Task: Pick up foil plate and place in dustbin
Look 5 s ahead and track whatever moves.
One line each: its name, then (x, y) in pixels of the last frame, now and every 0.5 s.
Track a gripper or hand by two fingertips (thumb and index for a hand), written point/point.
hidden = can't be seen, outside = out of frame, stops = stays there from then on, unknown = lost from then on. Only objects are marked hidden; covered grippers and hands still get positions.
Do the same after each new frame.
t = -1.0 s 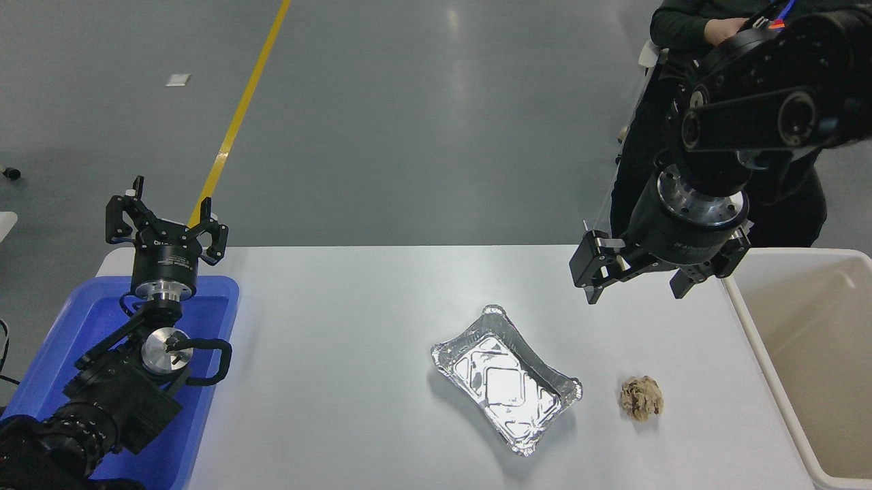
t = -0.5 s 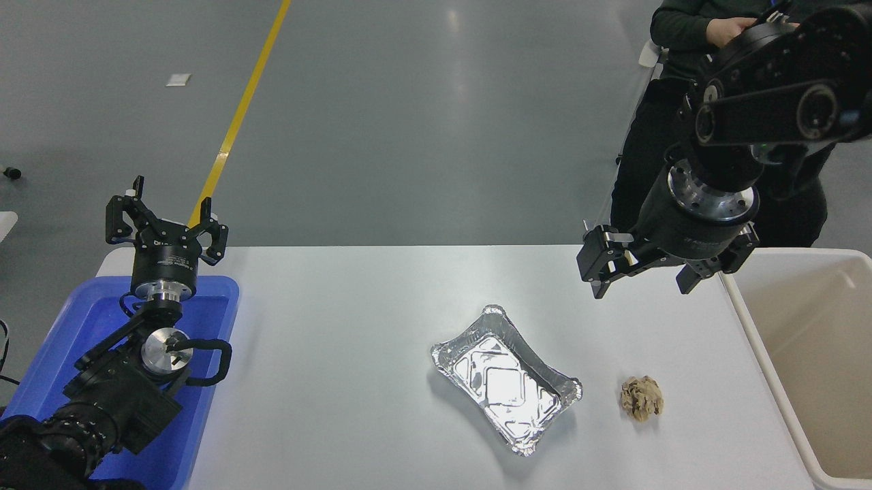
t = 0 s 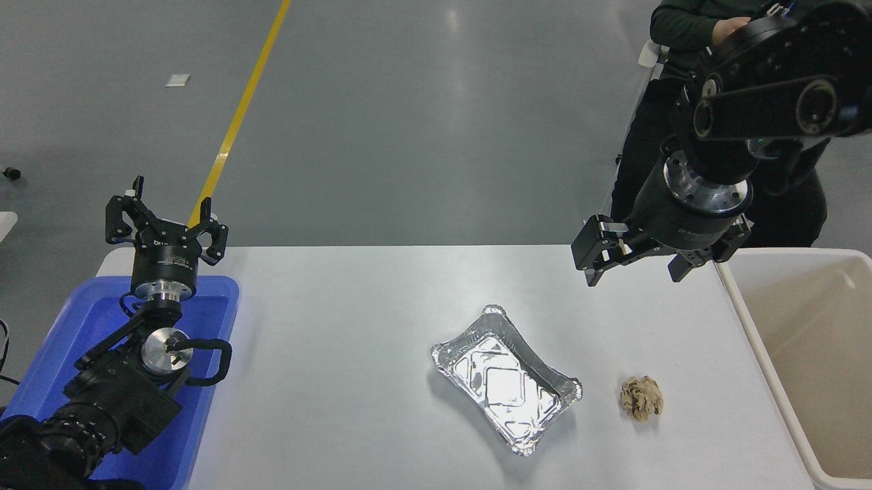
foil plate: (505, 380) (505, 380) (505, 380) (505, 380) (505, 380) (505, 380) (505, 380) (495, 354) (513, 278) (627, 111) (832, 72)
left hand: (756, 20)/(756, 31) (764, 22)/(766, 15) (760, 22)/(764, 38) (758, 24)/(756, 42) (763, 16)/(762, 39) (764, 11)/(762, 37) (758, 16)/(764, 33) (761, 23)/(755, 47) (761, 24)/(759, 47) (756, 26)/(752, 37) (763, 26)/(767, 21)
right hand: outside (788, 29)/(774, 38) (786, 29)/(766, 45) (782, 31)/(766, 41) (785, 30)/(768, 37) (783, 25)/(766, 33) (779, 28)/(764, 37) (780, 27)/(767, 37) (785, 34)/(766, 49) outside (781, 45)/(762, 52)
robot's right gripper: (601, 280)/(678, 276) (552, 258)/(619, 254) (540, 268)/(597, 259) (529, 332)/(577, 314) (530, 362)/(574, 342) (531, 365)/(569, 349) (544, 365)/(550, 362) (542, 360)/(542, 360) (550, 286)/(550, 286) (669, 139)/(669, 139) outside

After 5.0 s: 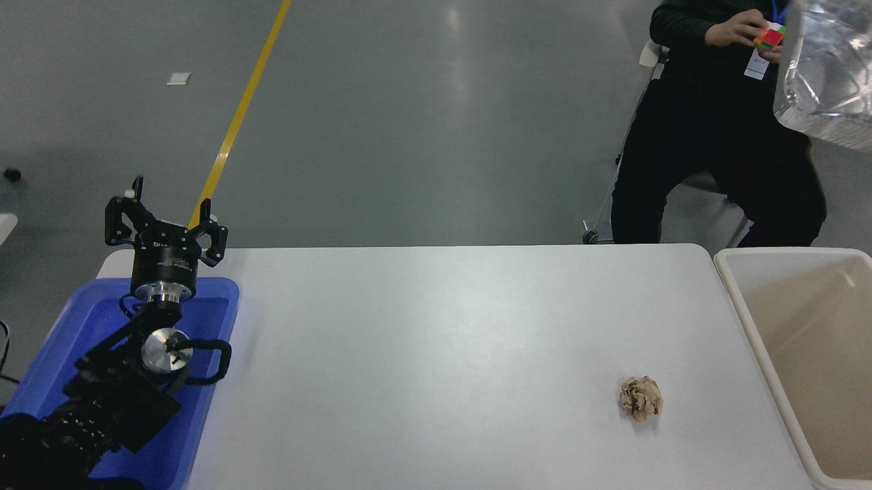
foil plate: (837, 71) hidden hidden (868, 314) (854, 339) (827, 437) (820, 460) stops
left hand: (763, 26)/(767, 20) (764, 20)/(756, 45) (760, 18)/(759, 44) (763, 23)/(763, 41) (763, 21)/(764, 34) (758, 24)/(757, 41) (764, 12)/(766, 34) (761, 19)/(764, 36) (768, 27)/(762, 43) stops
right hand: (781, 45)/(762, 52) (785, 31)/(768, 38) (787, 29)/(766, 41) (785, 34)/(766, 46) (787, 29)/(767, 40) (790, 18)/(766, 35) (786, 28)/(766, 40) (782, 31)/(762, 43) (781, 33)/(759, 53) (786, 20)/(774, 35) (786, 18)/(777, 31)
robot's right gripper: outside outside outside outside outside outside outside (844, 180)/outside (769, 184)/(837, 200) (697, 243)/(766, 244) (630, 260)/(700, 249)

